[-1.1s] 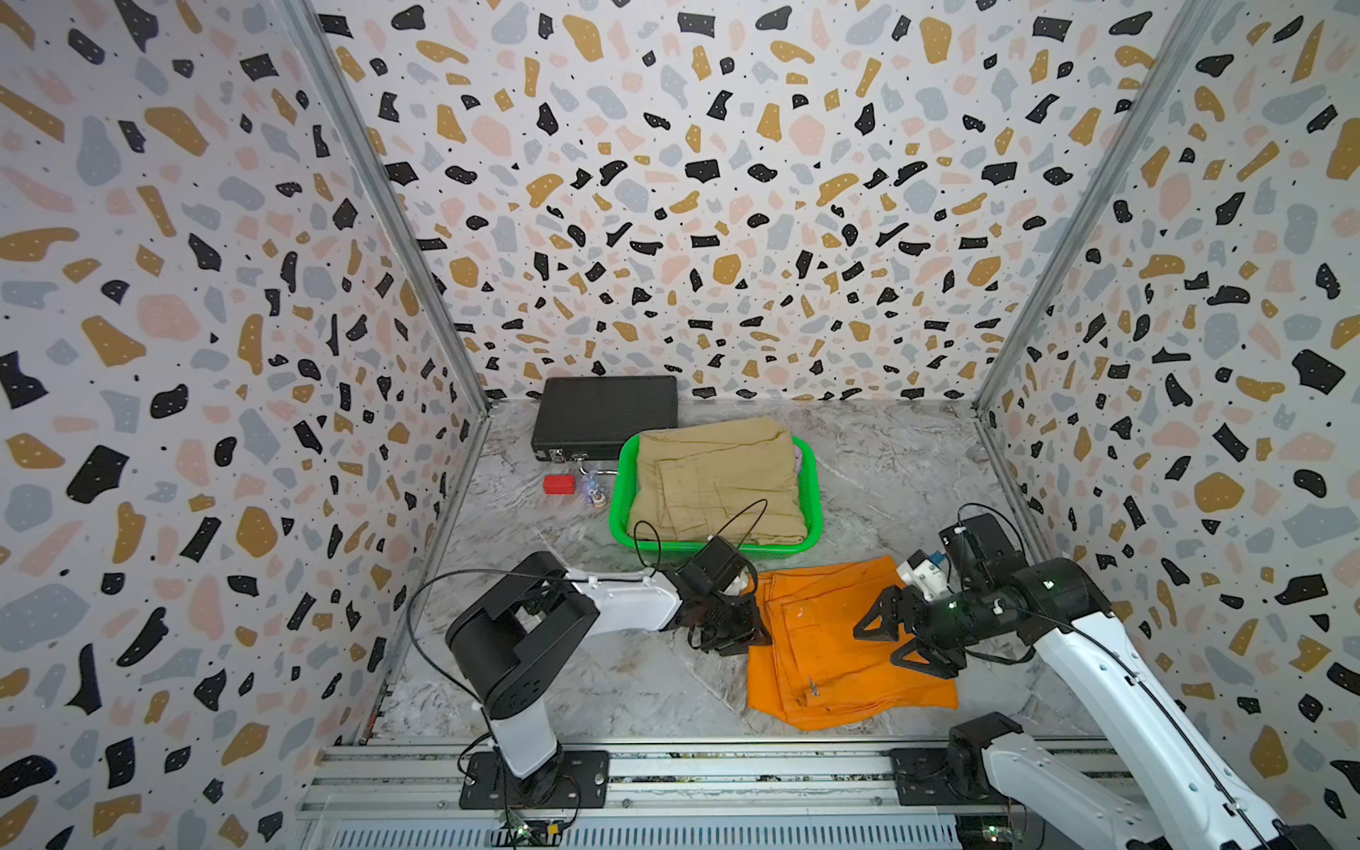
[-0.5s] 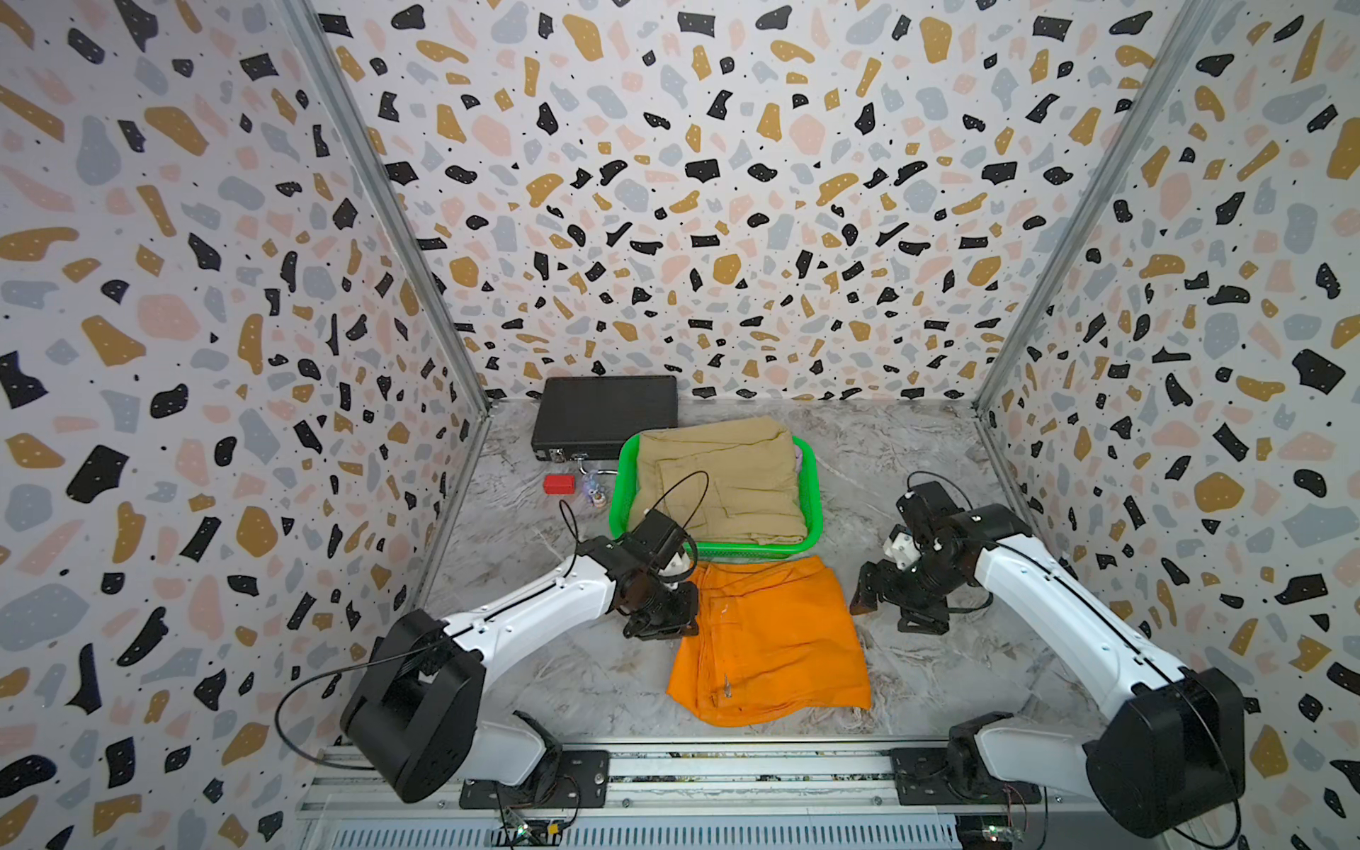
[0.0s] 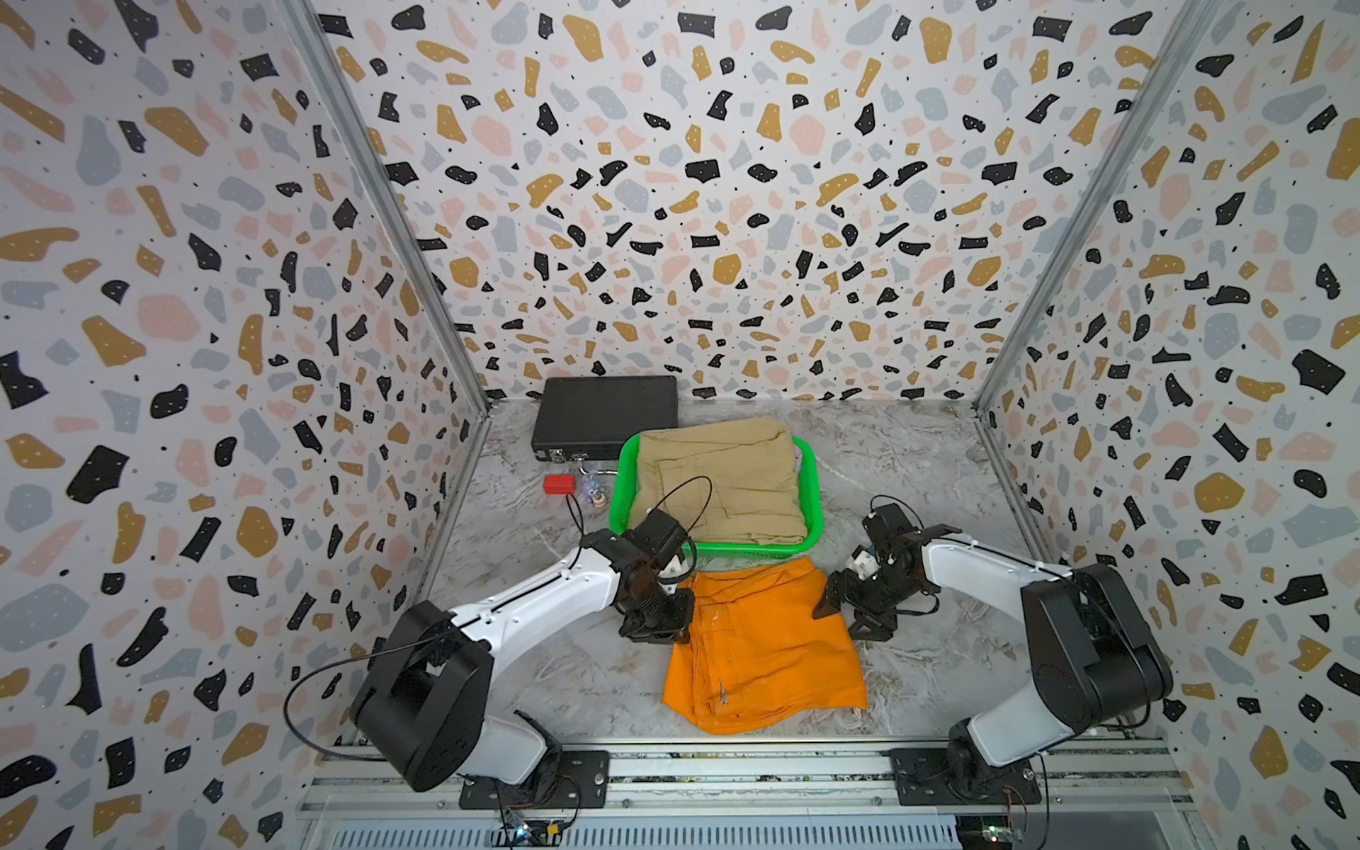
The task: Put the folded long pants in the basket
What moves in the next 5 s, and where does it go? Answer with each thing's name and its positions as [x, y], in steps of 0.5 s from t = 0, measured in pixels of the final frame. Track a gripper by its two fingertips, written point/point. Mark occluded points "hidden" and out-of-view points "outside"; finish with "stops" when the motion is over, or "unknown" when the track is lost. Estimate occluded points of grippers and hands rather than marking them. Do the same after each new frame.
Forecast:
folded orange pants: [763, 644] [761, 642] [767, 590] [742, 498] [718, 483] stops
left gripper: [691, 640]/[693, 631] [688, 633]/[691, 625] [683, 582]/[685, 573] [668, 485]/[668, 479] [652, 469]/[652, 462] [648, 487]/[648, 480] [644, 456]/[655, 445] [678, 506]/[699, 494] [683, 494]/[706, 482] [671, 457]/[691, 443] [650, 447]/[665, 434]
right gripper: [814, 614]/[850, 635] [824, 614]/[831, 618] [846, 567]/[852, 574] [816, 479]/[822, 483] [784, 464]/[791, 471] [784, 482]/[791, 487] [793, 458]/[808, 469] [770, 508]/[790, 515] [767, 501]/[785, 508] [761, 467]/[777, 473] [762, 463]/[776, 467]

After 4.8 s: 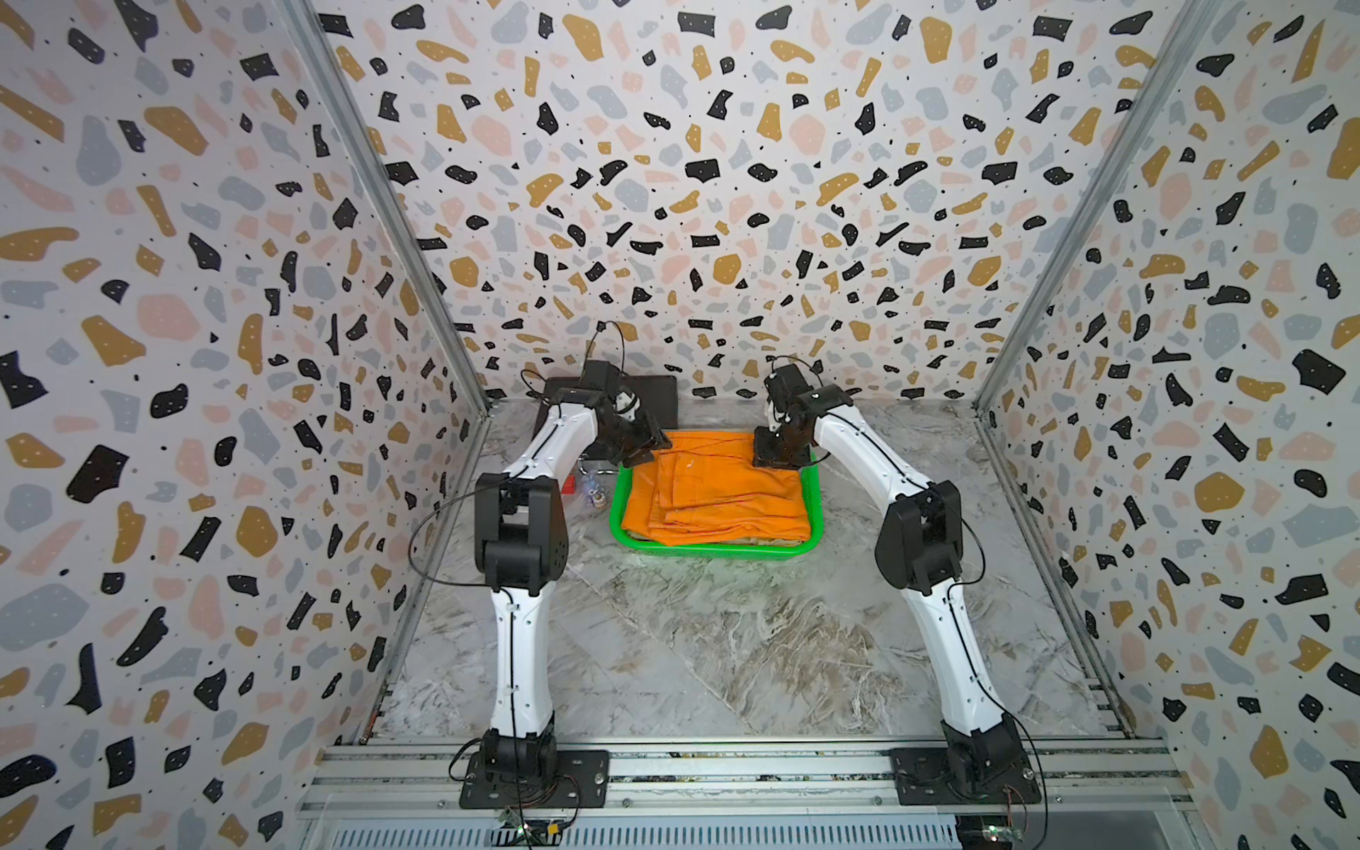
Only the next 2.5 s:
left gripper: [655, 457]/[672, 444] [644, 431]/[655, 419] [576, 514]/[584, 506] [567, 559]/[582, 555] [587, 542]/[599, 538] [591, 540]/[604, 536]
right gripper: [752, 463]/[767, 467] [776, 463]/[788, 467] [856, 540]/[865, 559] [850, 565]/[863, 569] [890, 542]/[899, 550] [889, 539]/[897, 547]

